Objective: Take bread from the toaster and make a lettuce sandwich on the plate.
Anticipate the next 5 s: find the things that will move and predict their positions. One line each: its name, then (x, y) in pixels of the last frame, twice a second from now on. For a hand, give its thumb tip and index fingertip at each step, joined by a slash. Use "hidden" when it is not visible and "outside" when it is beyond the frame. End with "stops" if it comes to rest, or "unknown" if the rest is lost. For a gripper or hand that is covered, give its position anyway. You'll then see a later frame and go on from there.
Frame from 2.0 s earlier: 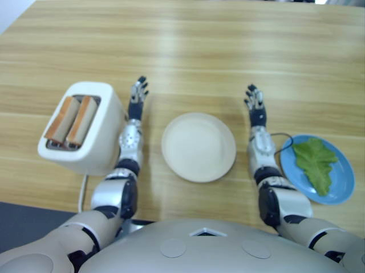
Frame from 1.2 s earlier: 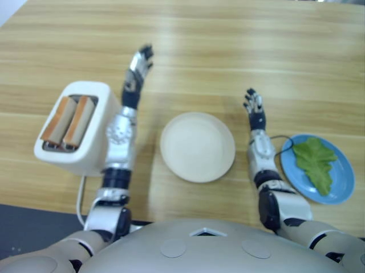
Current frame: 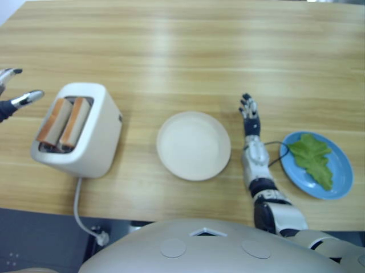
bread slice: (58, 126) (58, 126) (58, 126) (58, 126) (58, 126) (57, 122) (52, 102) (47, 82) (56, 71) (117, 97) (179, 123)
left robot hand: (43, 93)/(22, 71) (55, 115)/(30, 93) (74, 125)/(55, 102) (66, 129)/(47, 107) (58, 132)/(38, 112) (49, 129)/(31, 111) (38, 100)/(23, 84) (27, 72)/(16, 57) (32, 54)/(25, 41) (103, 81)/(98, 70) (174, 108)/(170, 99)
right robot hand: (252, 102)/(246, 94) (254, 105)/(248, 96) (255, 105)/(249, 96) (257, 106)/(251, 97) (259, 107)/(253, 98) (261, 108)/(254, 99) (261, 110)/(254, 101) (261, 112)/(254, 103) (261, 113)/(255, 105) (262, 115)/(255, 106) (263, 116)/(256, 107)

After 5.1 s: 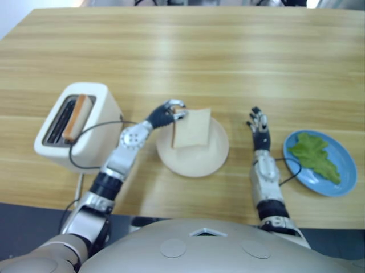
bread slice: (192, 129) (198, 150) (185, 138) stops
green lettuce leaf: (314, 156) (316, 158) (318, 159) (319, 160) (320, 160) (320, 158) (342, 168) (331, 154) (281, 122) (204, 134) (200, 136)
beige plate: (192, 144) (195, 147) (183, 143) stops
blue plate: (320, 163) (322, 164) (324, 166) (325, 167) (326, 167) (327, 167) (346, 187) (322, 189) stops
left robot hand: (188, 113)/(185, 105) (192, 135)/(190, 127) (186, 117)/(182, 94) (176, 114)/(167, 91) (167, 114)/(157, 92) (160, 117)/(152, 101) (159, 118)/(150, 103) (160, 121)/(150, 106) (159, 124)/(153, 114) (161, 124)/(154, 114) (163, 125)/(157, 115)
right robot hand: (263, 116)/(256, 107) (264, 116)/(257, 107) (266, 118)/(258, 109) (292, 120)/(302, 91) (305, 132)/(324, 96) (298, 160)/(314, 135) (323, 162)/(327, 148) (318, 143)/(317, 131) (265, 112)/(265, 99) (192, 126)/(191, 117) (187, 129)/(185, 118)

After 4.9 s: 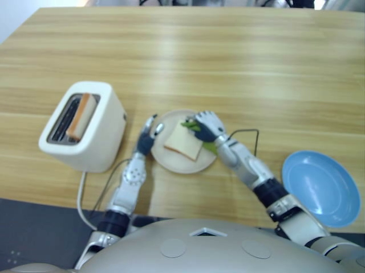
bread slice: (83, 119) (83, 119) (83, 119) (82, 120) (79, 121) (76, 122) (76, 122) (76, 122) (77, 121) (72, 95) (64, 53)
green lettuce leaf: (201, 135) (195, 137) (189, 139) (186, 140) stops
blue plate: (321, 189) (321, 189) (321, 189) (320, 187) (317, 185) (314, 183) stops
left robot hand: (163, 125)/(156, 115) (164, 126)/(158, 115) (165, 127)/(159, 116) (138, 114)/(143, 94) (93, 91)/(114, 58) (48, 69)/(86, 22) (56, 104)/(46, 71) (69, 125)/(44, 100) (81, 131)/(60, 111) (66, 104)/(52, 87) (37, 55)/(29, 41)
right robot hand: (189, 127)/(187, 118) (179, 134)/(179, 117) (170, 140)/(171, 115) (172, 138)/(175, 109) (182, 131)/(188, 101) (192, 124)/(201, 93) (194, 126)/(203, 96) (196, 128)/(205, 98) (197, 130)/(206, 100) stops

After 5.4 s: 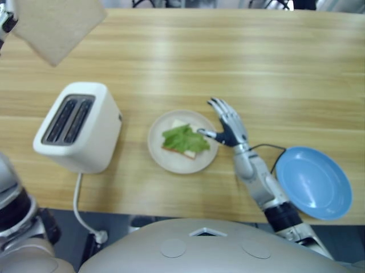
bread slice: (183, 140) (185, 140) (186, 139) (186, 139) (187, 138) (187, 135) (183, 135) (187, 140) (189, 142) (189, 138) (188, 125)
bread slice: (58, 18) (151, 89) (186, 124) (187, 133) (188, 133) (186, 130) (182, 129) (190, 134) (192, 135) (192, 132) (191, 121)
green lettuce leaf: (185, 140) (187, 140) (188, 140) (188, 140) (188, 137) (188, 135) (184, 134) (189, 138) (190, 139) (190, 136) (190, 123)
beige plate: (183, 142) (185, 141) (185, 141) (185, 141) (187, 141) (186, 140) (183, 139) (185, 143) (186, 144) (186, 140) (185, 126)
blue plate: (314, 183) (316, 185) (317, 185) (318, 186) (320, 188) (319, 188) (316, 186) (319, 191) stops
left robot hand: (14, 16)/(11, 5) (132, 82)/(128, 71) (177, 112)/(174, 102) (181, 119)/(179, 109) (184, 119)/(181, 109) (181, 118)/(177, 108) (182, 111)/(174, 103) (153, 100)/(155, 78) (150, 149)/(159, 128) (144, 181)/(150, 173) (155, 155)/(159, 147)
right robot hand: (197, 131)/(208, 102) (241, 115)/(261, 88) (269, 110)/(295, 85) (248, 120)/(266, 91) (198, 154)/(200, 121) (183, 165)/(181, 134) (177, 167)/(176, 136) (189, 167)/(187, 134) (237, 159)/(226, 111) (223, 193)/(216, 181) (194, 173)/(189, 165)

